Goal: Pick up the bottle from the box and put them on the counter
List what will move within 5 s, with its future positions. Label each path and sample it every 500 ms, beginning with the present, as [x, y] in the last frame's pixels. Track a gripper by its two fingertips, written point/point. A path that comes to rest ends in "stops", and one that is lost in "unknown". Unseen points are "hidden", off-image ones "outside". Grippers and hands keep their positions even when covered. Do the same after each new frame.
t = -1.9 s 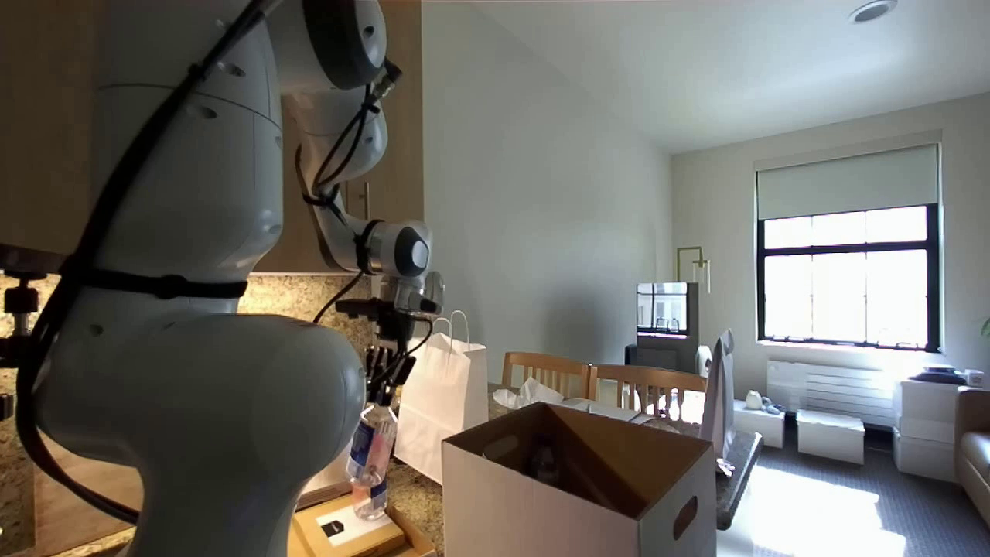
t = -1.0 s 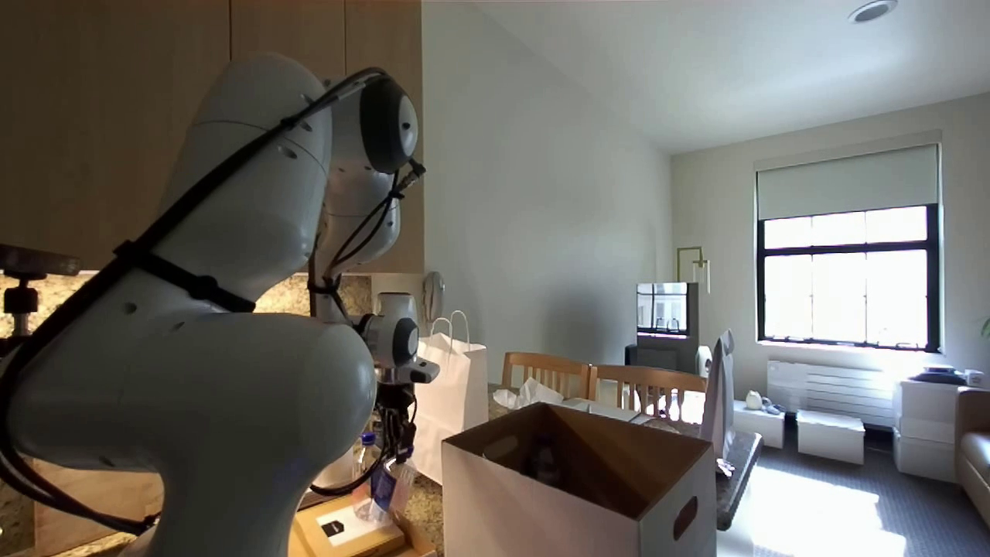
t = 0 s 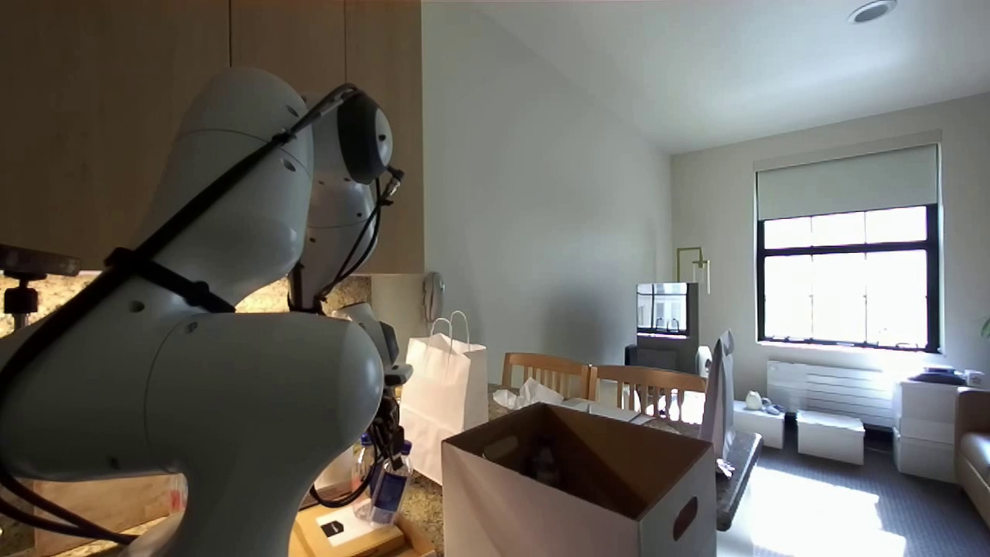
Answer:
gripper: [397, 468]/[390, 464] [389, 475]/[382, 473] [383, 485]/[368, 483] [368, 484]/[344, 485] [366, 475]/[342, 480] [349, 433]/[329, 439] [381, 350]/[365, 352] [448, 284]/[431, 285] [569, 259]/[542, 266] [682, 315]/[638, 324] [689, 340]/[644, 351]

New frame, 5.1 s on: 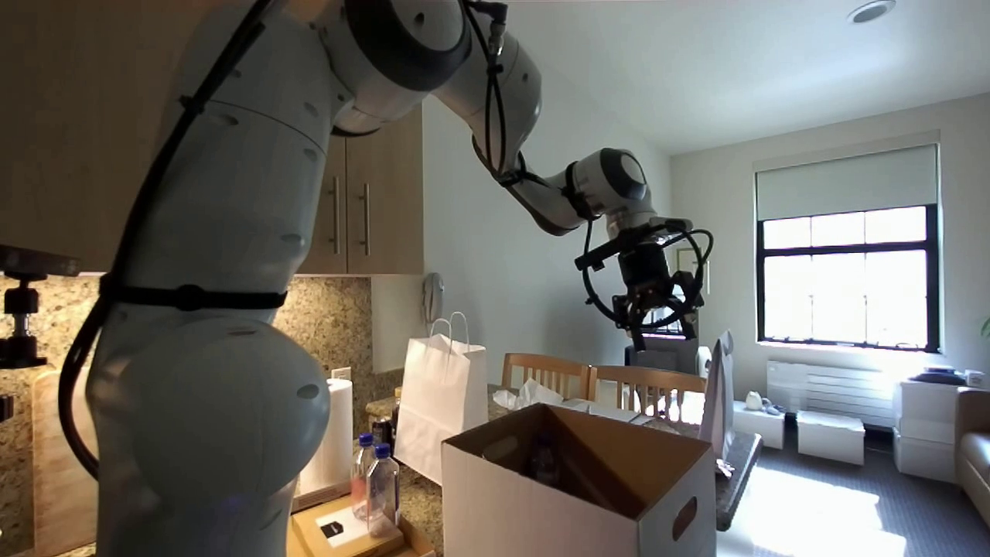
gripper: [689, 339]/[644, 350] [667, 359]/[625, 361] [667, 380]/[627, 379] [666, 388]/[625, 386] [668, 436]/[627, 432] [675, 476]/[634, 472] [687, 480]/[645, 477] [691, 479]/[648, 476] [688, 485]/[646, 481] [688, 493]/[646, 489] [678, 498]/[657, 496]

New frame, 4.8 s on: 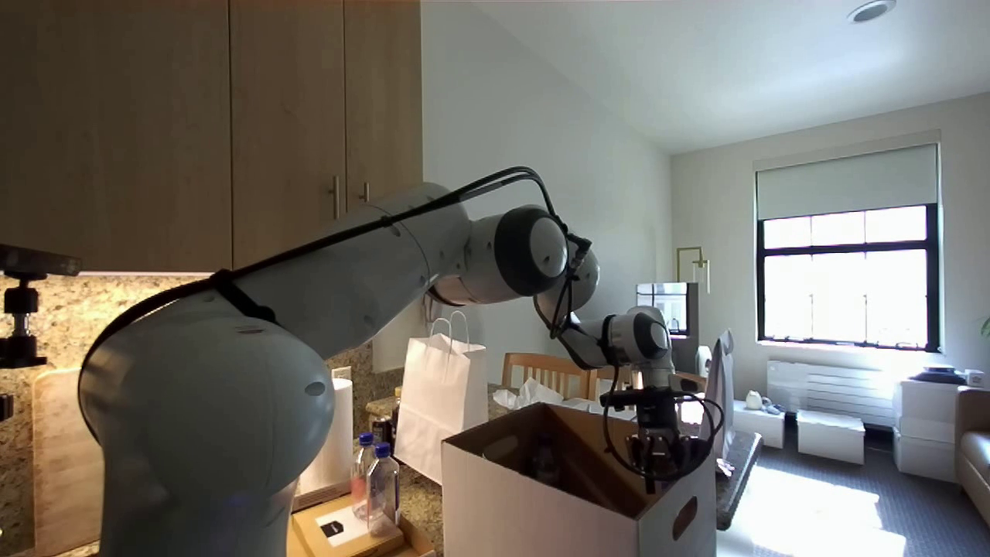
clear water bottle with blue cap: hidden hidden hidden [661, 476] [656, 408] [634, 337] [570, 288] [521, 275] [514, 295] [486, 319] [434, 346]
gripper: [682, 497]/[653, 494] [676, 497]/[659, 495] [674, 489]/[658, 488] [669, 449]/[653, 448] [659, 381]/[644, 382] [634, 299]/[621, 303] [554, 249]/[541, 255] [521, 231]/[507, 237] [523, 243]/[509, 248] [491, 289]/[476, 292] [424, 321]/[409, 325]

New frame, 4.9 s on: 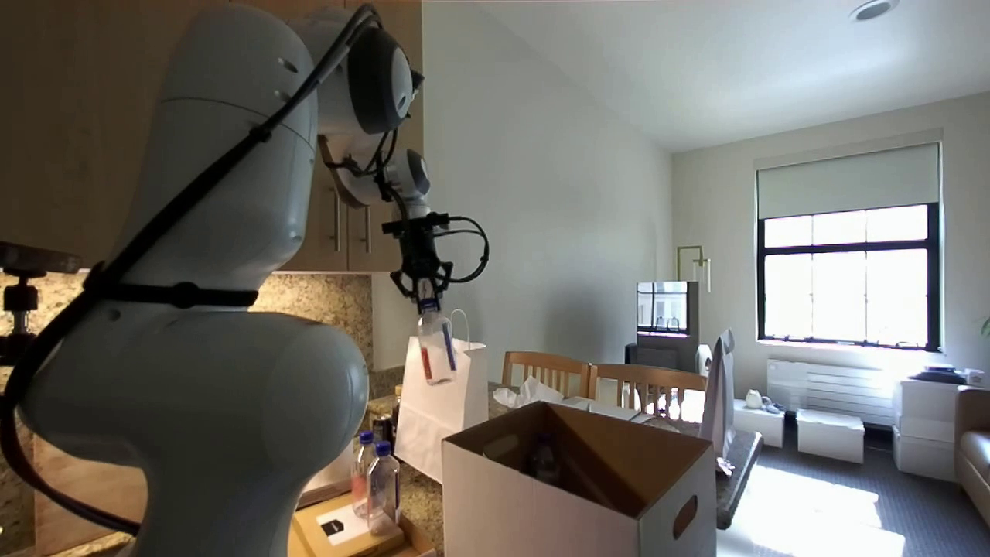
clear water bottle with blue cap: [436, 342] [430, 358] [421, 372] [401, 373] hidden hidden hidden hidden hidden hidden hidden
gripper: [439, 312]/[424, 315] [425, 333]/[410, 338] [422, 339]/[407, 344] [396, 335]/[380, 339] [337, 349]/[319, 354] [293, 407]/[273, 411] [271, 479]/[250, 481] [262, 494]/[242, 495] [272, 484]/[253, 485] [286, 489]/[261, 490] [300, 482]/[255, 486]

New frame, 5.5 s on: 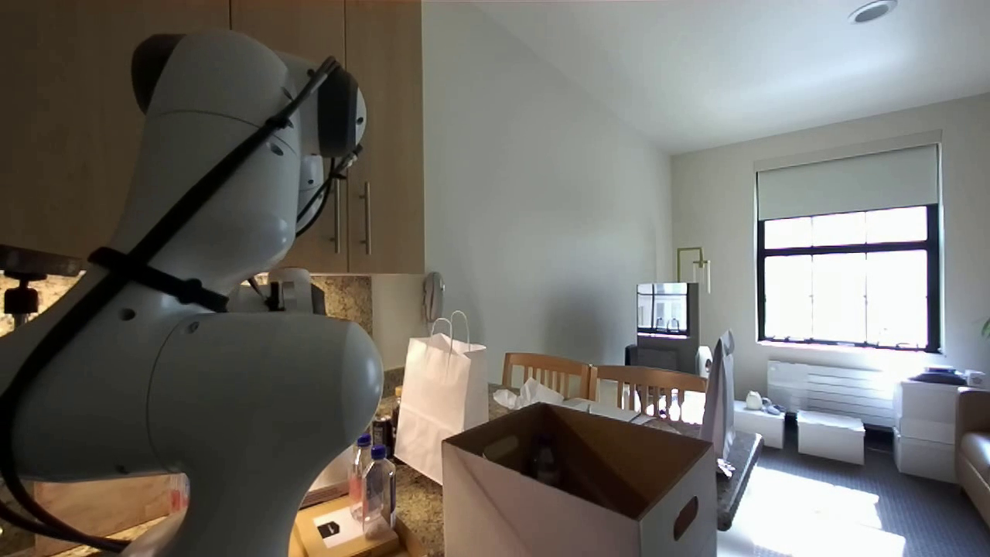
gripper: [326, 439]/[283, 445] [374, 385]/[334, 393] [458, 331]/[421, 339] [490, 320]/[453, 321] [504, 348]/[472, 339] [513, 352]/[479, 345] [539, 387]/[501, 385] [541, 400]/[505, 395] [557, 429]/[525, 419] [567, 439]/[536, 428] [565, 438]/[537, 428]

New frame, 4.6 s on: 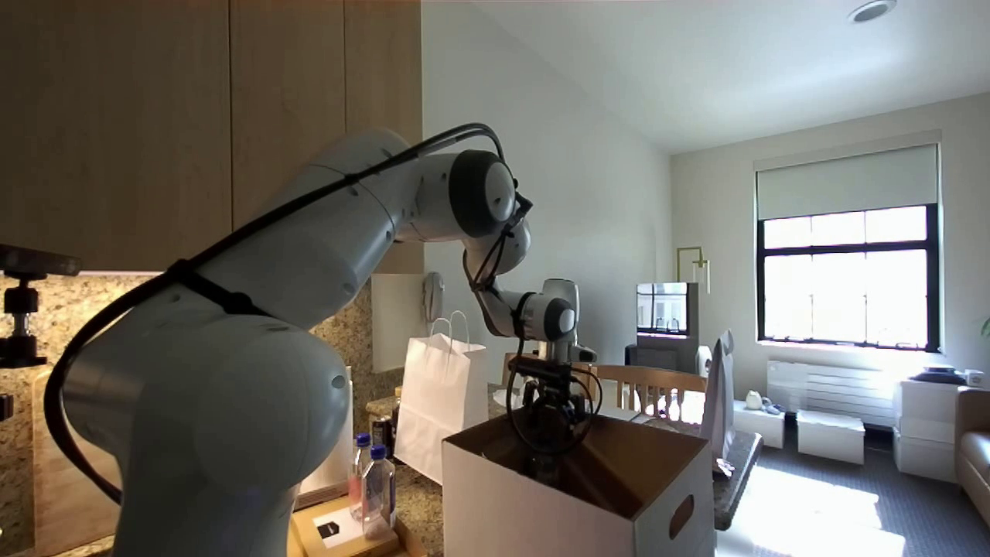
clear water bottle with blue cap: [543, 473] [543, 473] [543, 473] [538, 472] [538, 472] [537, 473] [536, 474] [533, 477] [531, 470] [529, 447] [520, 392]
gripper: [567, 439]/[536, 428] [566, 437]/[537, 427] [568, 435]/[536, 423] [554, 423]/[525, 410] [558, 432]/[530, 417] [564, 447]/[536, 431] [561, 448]/[534, 433] [551, 452]/[529, 440] [544, 448]/[534, 443] [540, 443]/[530, 437] [536, 365]/[526, 360]

